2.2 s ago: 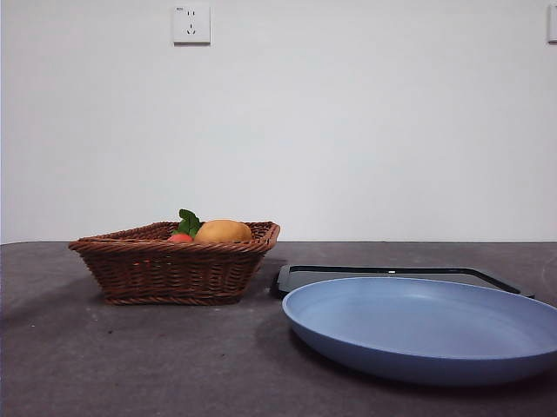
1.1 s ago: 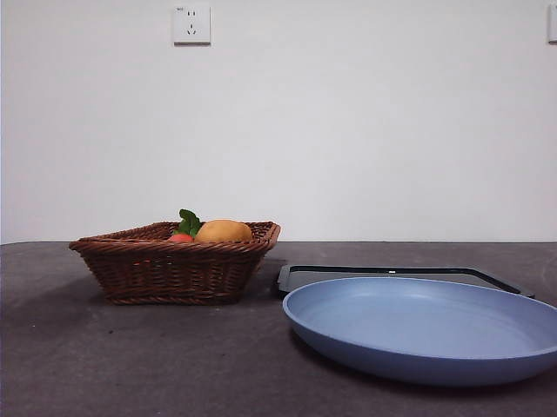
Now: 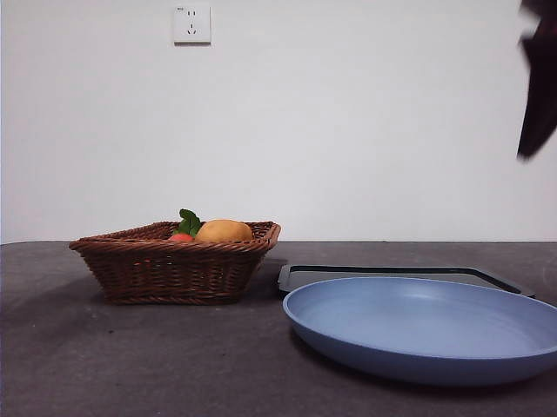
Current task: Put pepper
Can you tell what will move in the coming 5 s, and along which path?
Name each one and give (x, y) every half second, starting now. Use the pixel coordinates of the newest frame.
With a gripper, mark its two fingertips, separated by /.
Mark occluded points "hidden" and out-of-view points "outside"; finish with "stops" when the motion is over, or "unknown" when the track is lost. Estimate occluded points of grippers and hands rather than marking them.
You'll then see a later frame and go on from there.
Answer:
blue plate: (424, 330) (424, 330) (422, 331) (437, 244) (454, 164) (468, 116) (470, 109) (470, 109) (446, 158) (391, 197) (336, 203)
long green pepper: hidden hidden hidden hidden hidden hidden hidden (181, 243) (185, 192) (232, 125) (309, 115)
left gripper: outside outside outside (63, 96)/(102, 56) (100, 148)/(140, 121) (157, 228)/(198, 223) (158, 265)/(196, 263) (161, 258)/(188, 256) (168, 178)/(195, 177) (207, 93)/(239, 87) (268, 75)/(300, 60)
right gripper: (522, 158)/(555, 165) (487, 293)/(533, 303) (500, 312)/(521, 317) (532, 225)/(540, 229) outside outside outside outside outside (482, 190)/(488, 194) (429, 205)/(434, 209)

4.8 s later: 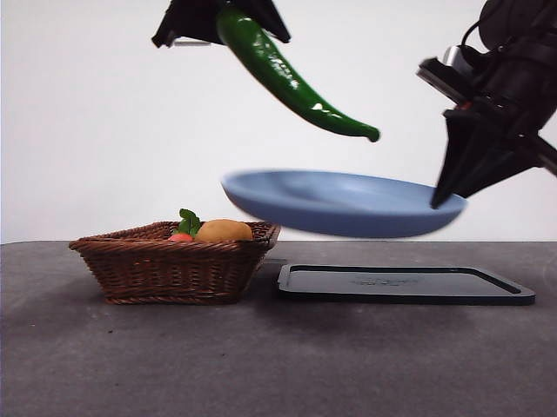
blue plate: (343, 203) (328, 202) (334, 204) (376, 226) (392, 255) (387, 267) stops
long green pepper: (290, 84) (332, 154) (349, 185) (384, 220) (397, 253) (393, 265) stops
left gripper: (251, 52)/(288, 40) (288, 103)/(315, 85) (291, 57)/(315, 34) outside outside outside outside outside outside outside outside
right gripper: (434, 207)/(440, 209) (422, 204)/(427, 208) (433, 202)/(439, 207) (462, 228)/(466, 234) (469, 251)/(475, 269) (461, 248)/(480, 273) outside outside outside outside outside

